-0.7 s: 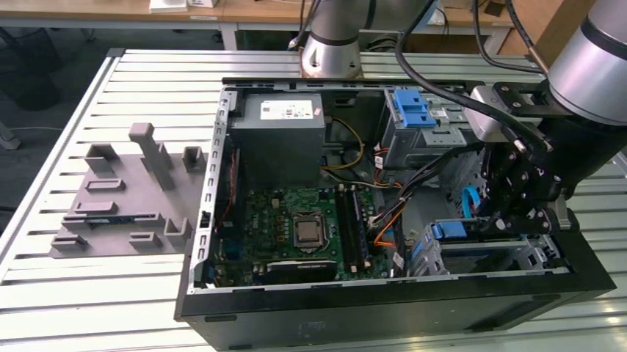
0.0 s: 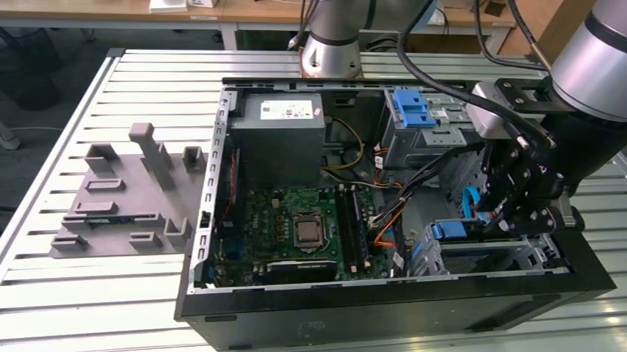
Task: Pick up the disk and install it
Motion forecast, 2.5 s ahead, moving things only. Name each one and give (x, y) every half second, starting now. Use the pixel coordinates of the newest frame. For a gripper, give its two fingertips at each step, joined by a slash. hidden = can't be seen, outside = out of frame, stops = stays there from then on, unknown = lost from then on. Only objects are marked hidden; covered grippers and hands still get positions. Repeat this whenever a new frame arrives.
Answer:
gripper: (485, 210)/(495, 231) (487, 208)/(497, 229) (490, 205)/(499, 226) (492, 208)/(498, 220) (495, 213)/(495, 214) (495, 213)/(495, 214)

